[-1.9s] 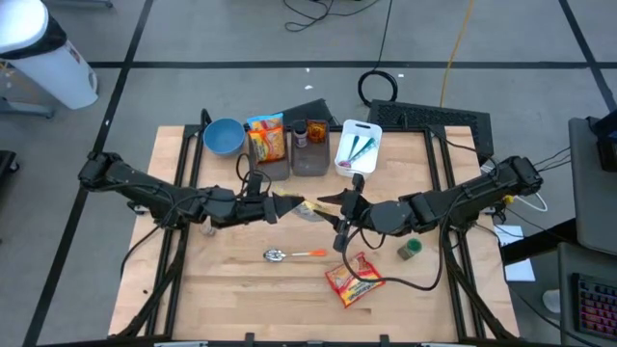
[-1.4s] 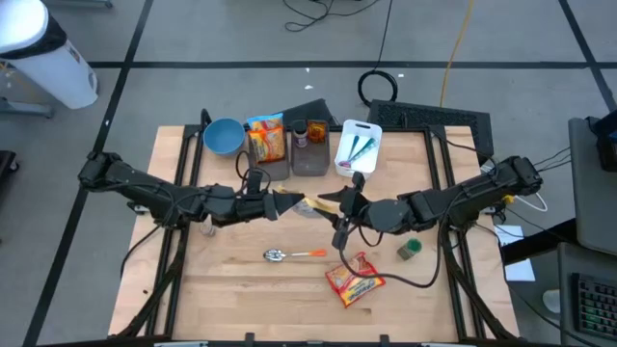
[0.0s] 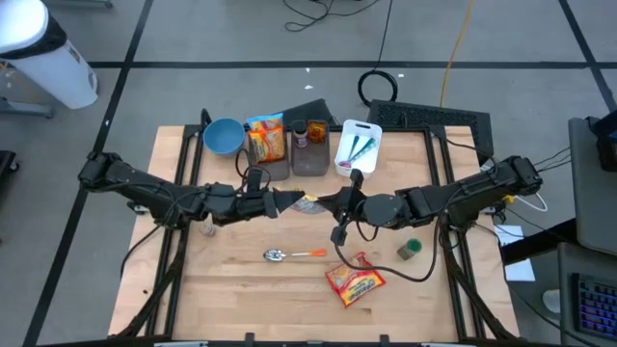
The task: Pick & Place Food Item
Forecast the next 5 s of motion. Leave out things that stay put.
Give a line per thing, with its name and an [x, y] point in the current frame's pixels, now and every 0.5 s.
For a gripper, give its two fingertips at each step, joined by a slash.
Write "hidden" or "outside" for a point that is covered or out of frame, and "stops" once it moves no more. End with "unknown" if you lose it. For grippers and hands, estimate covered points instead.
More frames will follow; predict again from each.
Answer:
yellow and silver food packet: [305, 201] [305, 201] [312, 198] [315, 201] [312, 209] stops
robot's left gripper: [305, 193]/[305, 193] [308, 193]/[309, 194] [310, 183]/[311, 187] [308, 172]/[308, 177] [290, 169]/[292, 181] [293, 169]/[293, 187] [309, 185]/[306, 203] [312, 196]/[309, 213] [314, 198]/[312, 211] [311, 201]/[310, 207] [309, 202]/[308, 208]
robot's right gripper: [316, 199]/[316, 199] [315, 200]/[315, 200] [321, 196]/[321, 196] [326, 197]/[326, 197] [326, 211]/[326, 211] [316, 202]/[316, 202] [313, 204]/[313, 204] stops

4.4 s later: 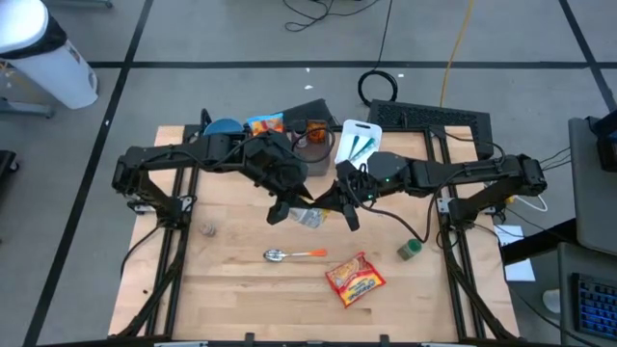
yellow and silver food packet: [308, 212] [310, 211] [310, 211] [310, 213] [309, 214] [309, 215] [310, 215] [310, 215] [309, 212] [307, 206] [283, 164]
robot's left gripper: [313, 200]/[312, 207] [309, 202]/[308, 208] [310, 200]/[309, 206] [316, 199]/[315, 205] [311, 202]/[310, 205] [309, 196]/[308, 206] [310, 198]/[309, 205] [309, 201]/[309, 202] [309, 203]/[309, 203] [306, 198]/[306, 198] [281, 149]/[281, 149]
robot's right gripper: [312, 205]/[312, 205] [313, 207]/[313, 207] [313, 206]/[313, 206] [313, 207]/[313, 207] [313, 207]/[313, 207] [313, 207]/[313, 207] [313, 206]/[313, 206] [313, 206]/[313, 206] [312, 206]/[312, 205] [313, 198]/[313, 188] [328, 169]/[332, 158]

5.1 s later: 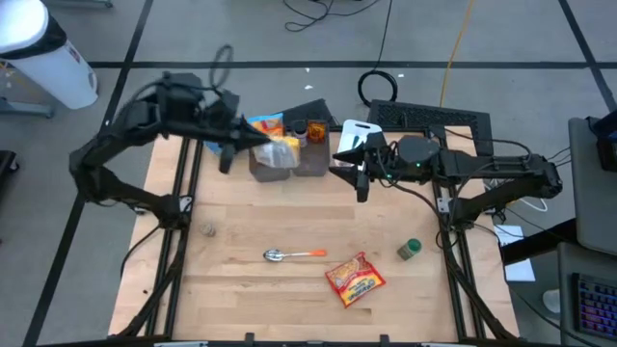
yellow and silver food packet: [277, 152] [268, 155] [262, 160] [263, 159] [268, 153] stops
robot's left gripper: [272, 140]/[272, 140] [259, 142]/[259, 142] [250, 149]/[250, 149] [256, 156]/[256, 156] [264, 144]/[264, 144] [264, 142]/[264, 142] [266, 145]/[266, 145] [265, 142]/[266, 142] [264, 140]/[265, 141] [265, 139]/[266, 140] [263, 132]/[268, 136]

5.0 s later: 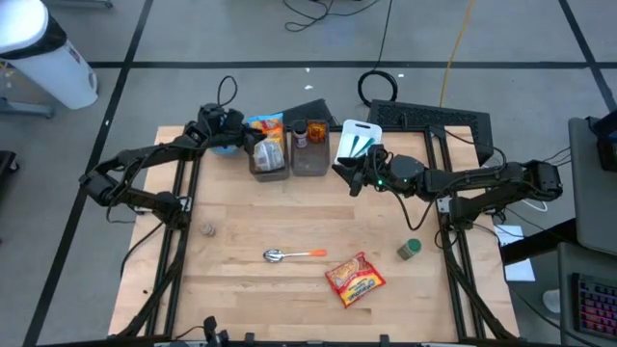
robot's left gripper: [263, 132]/[268, 136] [271, 106]/[274, 110] [274, 99]/[274, 101] [246, 101]/[244, 107] [218, 140]/[217, 147] [215, 167]/[211, 174] [230, 175]/[229, 185] [247, 213]/[247, 225] [255, 251]/[254, 264] [259, 252]/[255, 264] [269, 252]/[265, 264]
robot's right gripper: [332, 165]/[337, 159] [332, 165]/[337, 159] [332, 164]/[337, 158] [331, 167]/[335, 161] [332, 161]/[335, 155] [332, 159]/[334, 154] [322, 169]/[326, 166] [321, 179]/[322, 175] [321, 191]/[320, 186] [325, 185]/[322, 180] [325, 185]/[323, 181]

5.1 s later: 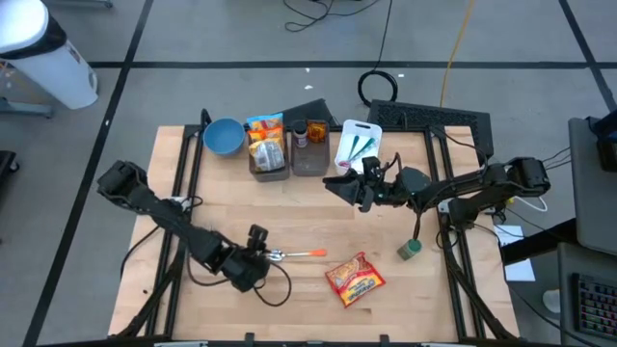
orange-handled spoon: [293, 254] [293, 254] [293, 253] [293, 253] [293, 254] [297, 247] [301, 240] [303, 233] [303, 226] [303, 219] [303, 215]
robot's left gripper: [272, 252]/[268, 263] [269, 256]/[264, 267] [269, 255]/[263, 264] [274, 250]/[269, 259] [272, 254]/[269, 260] [272, 255]/[271, 256] [288, 255]/[288, 256] [299, 254]/[299, 254] [297, 223]/[296, 224] [297, 220]/[297, 221] [297, 218]/[297, 218]
robot's right gripper: [325, 185]/[323, 180] [325, 185]/[323, 180] [325, 185]/[322, 181] [325, 185]/[323, 181] [325, 184]/[323, 180] [325, 184]/[322, 179] [324, 185]/[322, 180] [331, 189]/[330, 181] [326, 209]/[327, 193] [308, 221]/[309, 207] [305, 224]/[305, 209]

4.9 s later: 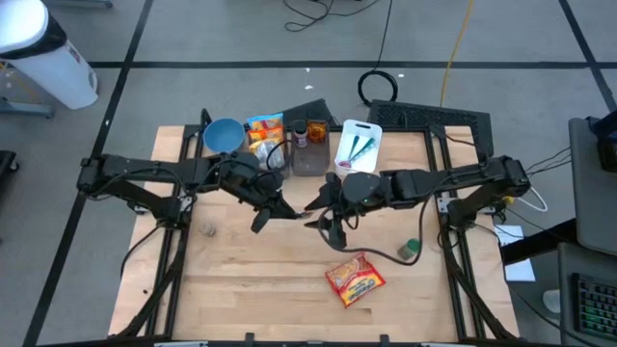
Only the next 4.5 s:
orange-handled spoon: [304, 215] [303, 216] [303, 216] [303, 216] [304, 216] [306, 208] [312, 188] [317, 169] [307, 173] [302, 168]
robot's left gripper: [297, 217]/[297, 218] [297, 217]/[297, 218] [297, 216]/[297, 217] [297, 217]/[297, 217] [299, 215]/[298, 216] [300, 207]/[299, 210] [265, 156]/[262, 160] [260, 157]/[257, 160] [291, 177]/[289, 180] [296, 168]/[295, 172]
robot's right gripper: [305, 225]/[305, 211] [300, 222]/[301, 208] [296, 223]/[296, 213] [300, 221]/[300, 217] [300, 220]/[300, 220] [298, 216]/[298, 216] [315, 191]/[315, 190] [317, 172]/[317, 172] [304, 180]/[304, 180] [302, 172]/[302, 172]

